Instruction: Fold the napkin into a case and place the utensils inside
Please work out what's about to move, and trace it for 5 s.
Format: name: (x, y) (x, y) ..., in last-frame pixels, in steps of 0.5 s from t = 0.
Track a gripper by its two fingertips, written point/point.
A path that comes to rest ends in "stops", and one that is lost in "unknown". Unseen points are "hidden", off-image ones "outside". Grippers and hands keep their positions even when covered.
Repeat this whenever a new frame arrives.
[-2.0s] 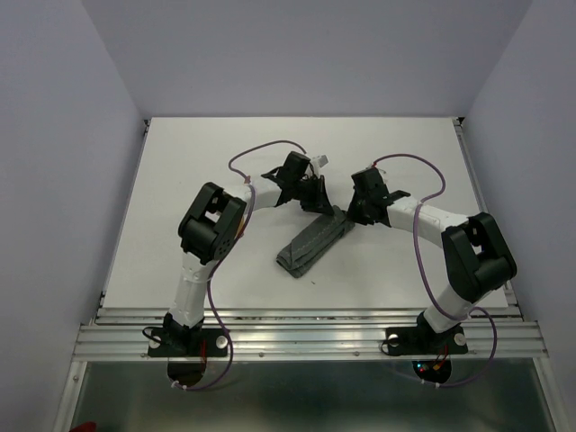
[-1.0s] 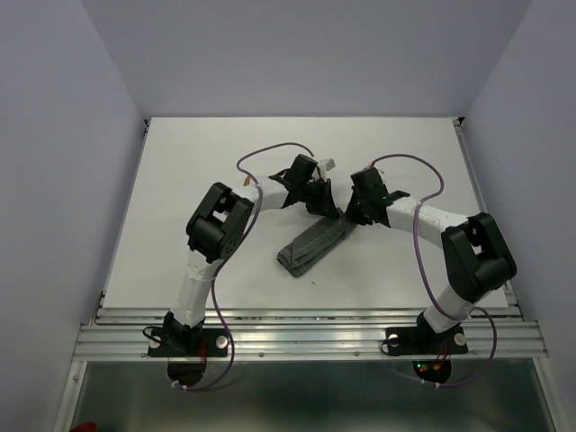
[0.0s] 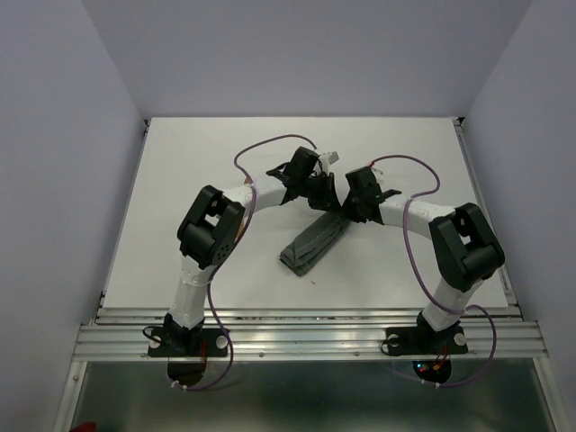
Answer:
robot's left gripper: (342, 212)/(342, 212) (308, 227)/(308, 227) (298, 254)/(298, 254) (305, 261)/(305, 261) (289, 232)/(295, 232) (295, 232)/(303, 234) (305, 230)/(314, 233) (331, 213)/(331, 213) (333, 214)/(333, 214) (340, 215)/(340, 215) (340, 213)/(340, 213)

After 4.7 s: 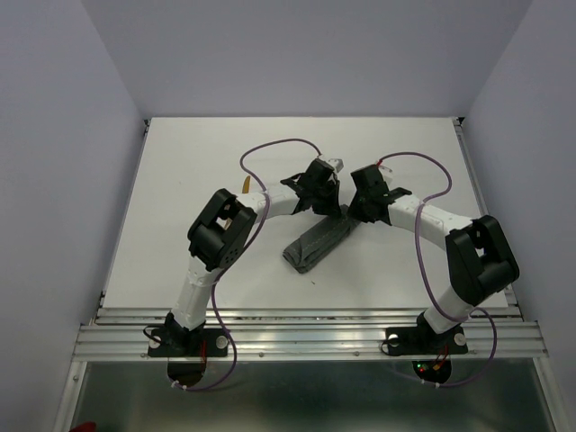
dark grey napkin: (320, 239) (320, 239) (320, 239) (320, 239) (321, 239) (321, 239) (322, 239) (322, 239) (321, 237) (317, 227) (315, 220)
robot's left gripper: (341, 214)/(341, 214) (343, 212)/(343, 212) (350, 219)/(350, 219) (351, 221)/(351, 221) (346, 207)/(346, 207) (345, 215)/(345, 215) (348, 217)/(348, 217) (348, 217)/(348, 217) (347, 216)/(347, 216) (331, 201)/(335, 202) (304, 225)/(305, 225)

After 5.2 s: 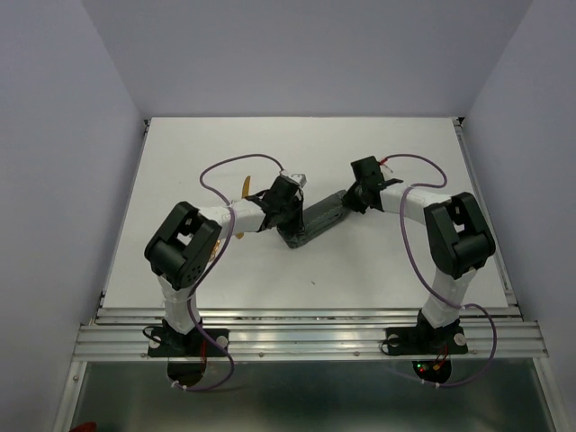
dark grey napkin: (315, 220) (315, 220) (315, 220) (317, 220) (326, 224) (327, 224) (328, 224) (328, 224) (328, 224) (333, 226) (339, 230)
robot's left gripper: (304, 229)/(304, 229) (299, 214)/(299, 214) (297, 234)/(297, 234) (295, 208)/(301, 209) (296, 215)/(303, 216) (298, 206)/(310, 209) (309, 216)/(321, 224) (310, 224)/(323, 236) (310, 226)/(321, 238) (318, 228)/(322, 233) (326, 235)/(326, 235)
robot's right gripper: (347, 205)/(347, 205) (347, 205)/(347, 205) (347, 205)/(347, 205) (350, 208)/(350, 208) (358, 213)/(363, 216) (360, 211)/(370, 217) (387, 202)/(408, 219) (390, 215)/(413, 232) stops

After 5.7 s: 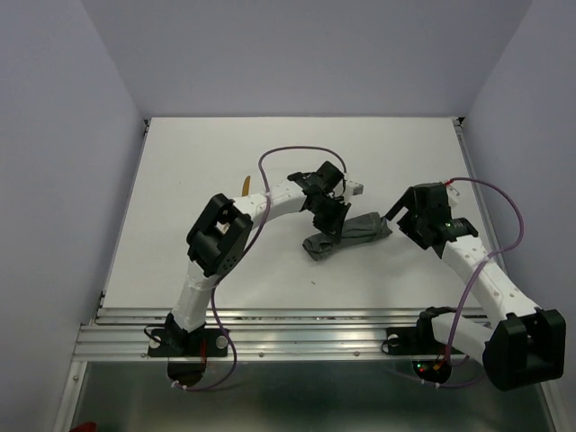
dark grey napkin: (347, 235) (347, 235) (345, 234) (337, 228) (329, 222) (321, 217) (318, 217) stops
robot's left gripper: (340, 241)/(340, 241) (345, 239)/(345, 239) (335, 230)/(335, 230) (324, 224)/(324, 224) (316, 219)/(316, 219) (308, 221)/(309, 221) (294, 218)/(303, 213) (293, 218)/(298, 217) (297, 235)/(297, 235) (296, 234)/(296, 234) (295, 228)/(295, 228)
robot's right gripper: (389, 215)/(412, 233) (389, 220)/(411, 239) (386, 221)/(408, 239) (380, 226)/(403, 244) (373, 220)/(396, 237) (349, 210)/(354, 213) (339, 203)/(341, 204) (328, 203)/(329, 203) (332, 200)/(333, 201) (330, 188)/(332, 189) (326, 186)/(329, 187)

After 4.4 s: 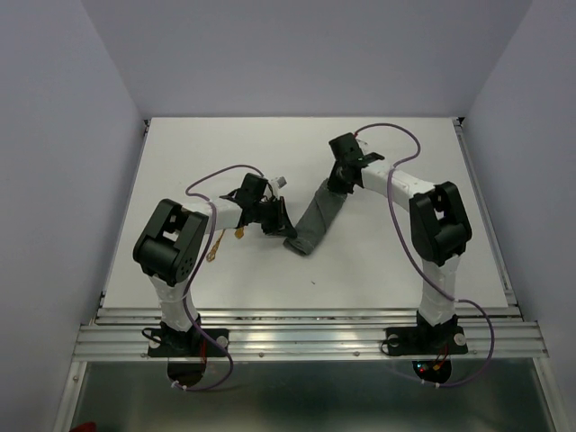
dark grey napkin: (317, 217) (315, 217) (315, 217) (321, 217) (330, 217) stops
gold fork: (222, 230) (222, 230) (222, 230) (222, 230) (222, 230) (222, 230) (222, 230) (223, 231) (223, 231) (244, 242) (256, 238)
gold knife: (243, 208) (243, 208) (243, 208) (243, 208) (243, 208) (243, 208) (243, 208) (245, 209) (251, 211) (256, 213) (259, 213)
robot's left gripper: (296, 234)/(296, 234) (296, 233)/(296, 233) (284, 230)/(284, 230) (304, 243)/(304, 243) (300, 225)/(300, 225) (258, 202)/(260, 202) (239, 214)/(250, 212) (237, 223)/(249, 221) (281, 211)/(293, 210) (251, 188)/(263, 186) (234, 214)/(247, 211)
robot's right gripper: (332, 188)/(333, 189) (327, 187)/(329, 188) (309, 189)/(315, 189) (343, 230)/(349, 231) (343, 227)/(347, 228) (336, 236)/(339, 237) (336, 222)/(346, 224) (337, 224)/(348, 225) (348, 222)/(360, 224) (351, 225)/(363, 227) (345, 226)/(357, 227)

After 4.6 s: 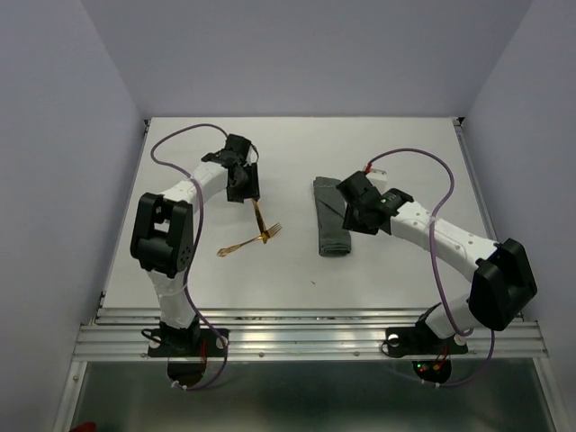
gold fork: (250, 240) (257, 237) (263, 235) (262, 233) (259, 229) (259, 229) (258, 230) (265, 232) (295, 233) (326, 235) (341, 235)
robot's left gripper: (244, 202)/(257, 200) (233, 219)/(246, 216) (260, 236)/(272, 231) (254, 238)/(264, 233) (237, 224)/(248, 220) (200, 213)/(208, 206) (201, 215)/(209, 208) (199, 212)/(208, 205) (226, 184)/(235, 180) (295, 168)/(302, 167) (324, 179)/(330, 178)
robot's right gripper: (350, 224)/(362, 227) (343, 225)/(355, 226) (339, 226)/(350, 227) (320, 223)/(333, 223) (277, 215)/(289, 209) (259, 228)/(269, 219) (259, 231)/(263, 227) (257, 232)/(257, 232) (289, 211)/(289, 211) (346, 241)/(346, 241) (342, 243)/(342, 243)

